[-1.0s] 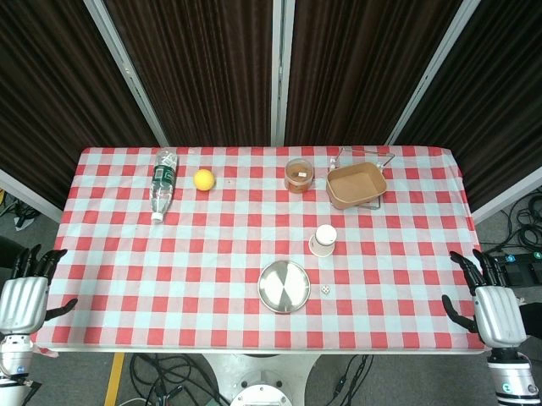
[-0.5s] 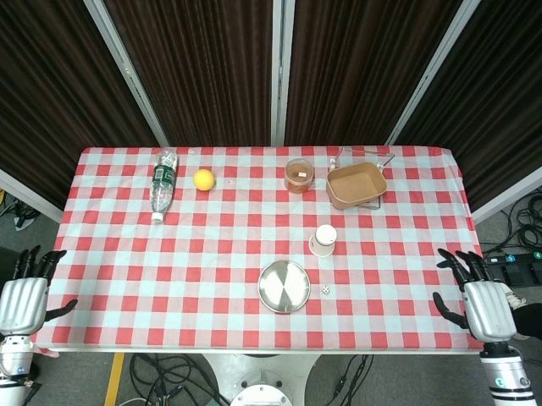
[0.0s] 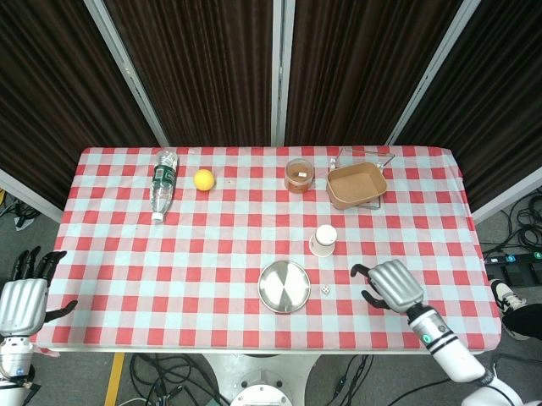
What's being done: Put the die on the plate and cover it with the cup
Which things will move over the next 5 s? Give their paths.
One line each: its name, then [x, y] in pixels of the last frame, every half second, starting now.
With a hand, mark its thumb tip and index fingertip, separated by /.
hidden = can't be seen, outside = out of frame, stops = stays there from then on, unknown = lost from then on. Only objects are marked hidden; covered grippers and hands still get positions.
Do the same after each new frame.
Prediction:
small white die: [325, 289] [325, 289] [325, 289] [301, 285] [283, 283] [282, 283] [282, 283] [282, 283] [282, 283] hidden hidden
white paper cup: [323, 241] [323, 241] [323, 241] [323, 241] [323, 241] [323, 241] [323, 241] [323, 239] [304, 254] [286, 273] [281, 286]
right robot hand: [362, 292]/[351, 275] [330, 293]/[320, 281] [327, 293]/[322, 285] [303, 289]/[298, 282] [294, 280]/[284, 257] [310, 264]/[298, 219] [322, 254]/[320, 216] [325, 246]/[323, 218] [309, 262]/[301, 238] [290, 282]/[279, 260] [285, 295]/[271, 274]

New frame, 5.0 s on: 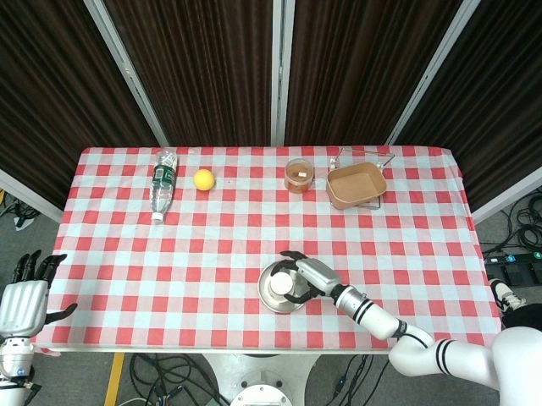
white paper cup: [281, 286] [282, 281] [281, 282] [283, 277] [284, 278] [283, 279] [280, 285] [279, 287] [289, 267] [317, 241] [324, 241]
right robot hand: [285, 295]/[271, 274] [286, 289]/[273, 269] [285, 291]/[272, 270] [287, 285]/[275, 265] [288, 287]/[275, 266] [287, 288]/[273, 268] [284, 294]/[270, 274] [282, 296]/[269, 276] [293, 275]/[281, 254] [324, 248]/[317, 223] [344, 246]/[341, 211]

